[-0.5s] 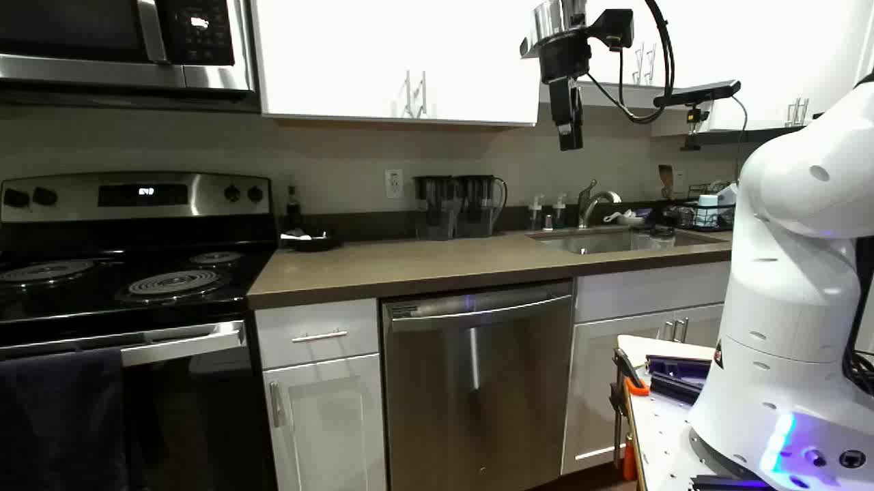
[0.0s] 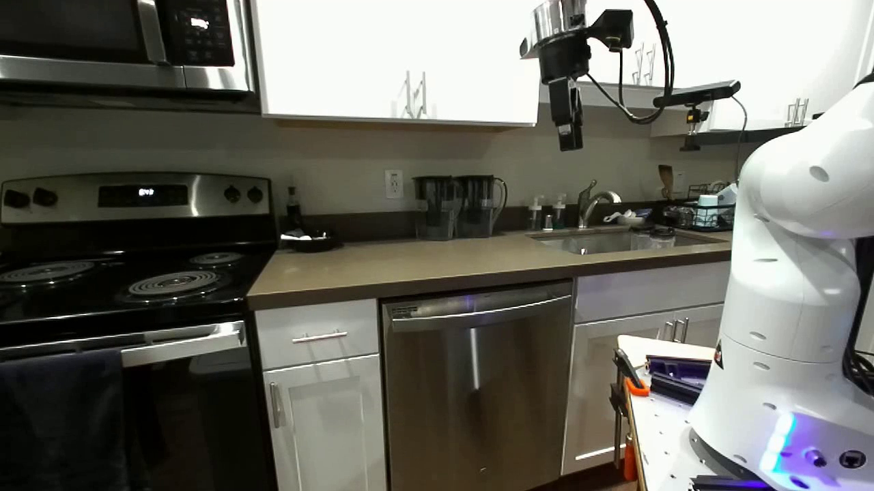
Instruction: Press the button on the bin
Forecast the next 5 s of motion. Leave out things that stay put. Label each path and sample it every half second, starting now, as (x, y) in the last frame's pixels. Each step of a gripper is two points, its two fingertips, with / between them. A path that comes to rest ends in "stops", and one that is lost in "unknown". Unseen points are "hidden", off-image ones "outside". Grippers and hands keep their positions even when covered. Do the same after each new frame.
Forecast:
gripper: (577, 150)/(569, 151) (577, 150)/(569, 151) (576, 150)/(567, 151) (537, 159)/(531, 164) (466, 190)/(460, 201) (388, 233)/(380, 251) (321, 278)/(311, 302) (277, 336)/(263, 368) (265, 386)/(250, 424) (257, 429)/(243, 470) (255, 471)/outside

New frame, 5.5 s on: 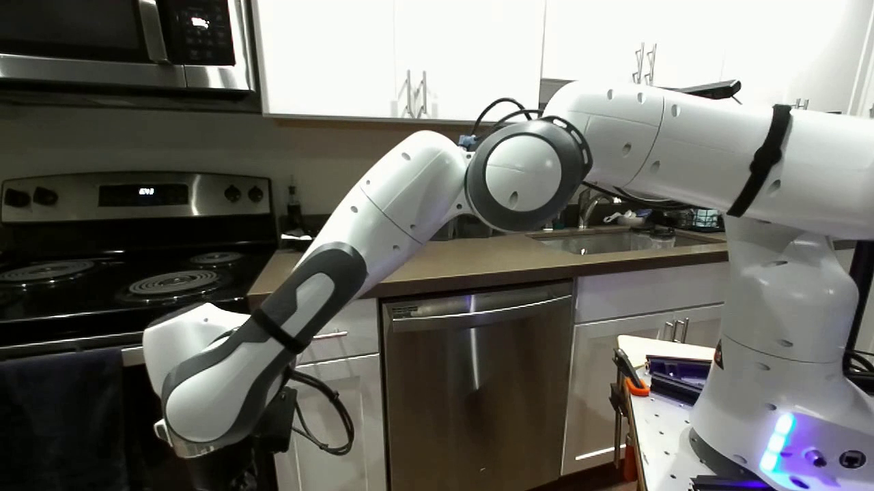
gripper: outside outside outside outside outside outside outside outside outside outside (329, 410)/(325, 435)

